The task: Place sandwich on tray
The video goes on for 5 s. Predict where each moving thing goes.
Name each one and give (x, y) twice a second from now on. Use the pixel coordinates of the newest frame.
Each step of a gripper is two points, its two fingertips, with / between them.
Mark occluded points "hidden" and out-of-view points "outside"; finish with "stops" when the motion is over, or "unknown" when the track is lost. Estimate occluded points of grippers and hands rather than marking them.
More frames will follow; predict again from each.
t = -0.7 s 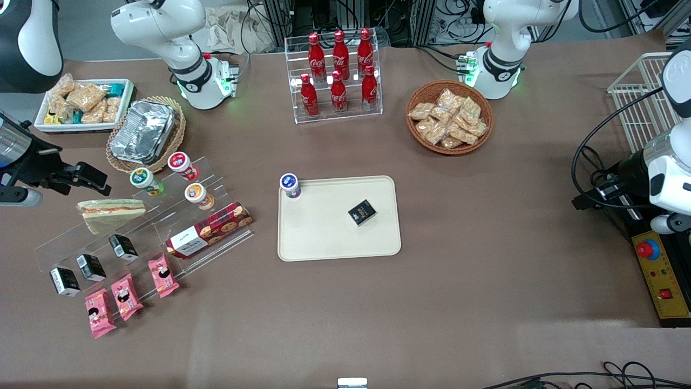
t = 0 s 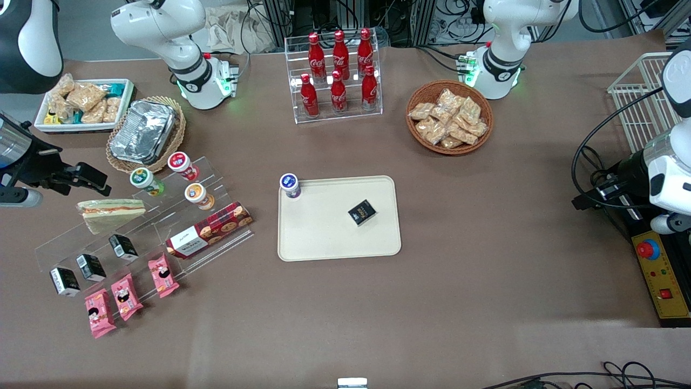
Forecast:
wrapped triangular sandwich: (110, 214) (110, 214) (110, 214) (110, 214) (110, 214) (110, 214) (110, 214) (100, 221) (87, 215) (139, 211) (209, 219)
gripper: (72, 192)/(109, 192) (74, 185)/(107, 193) (54, 179)/(81, 194) (34, 170)/(52, 192) (62, 183)/(75, 210) (82, 191)/(94, 217) (97, 202)/(107, 225) (88, 216)/(91, 226) (69, 213)/(74, 217) (114, 212)/(121, 213) (197, 210)/(203, 206)

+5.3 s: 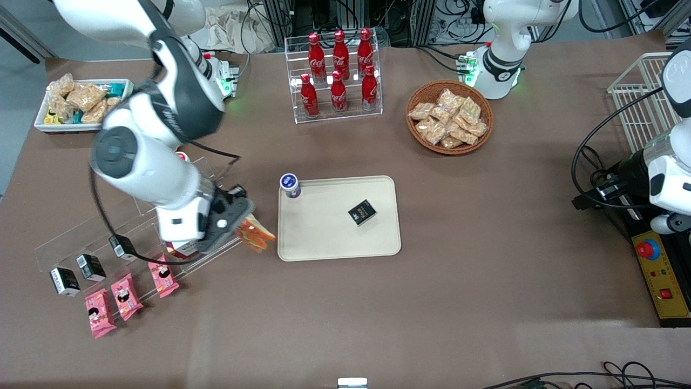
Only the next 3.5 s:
wrapped triangular sandwich: (254, 232) (314, 237) (323, 237) (333, 238) stops
gripper: (238, 224)/(243, 219) (300, 232)/(302, 226) (325, 233)/(326, 228) (326, 241)/(329, 222) (293, 247)/(306, 218) (215, 231)/(245, 204) (147, 213)/(189, 200) (89, 217)/(131, 212)

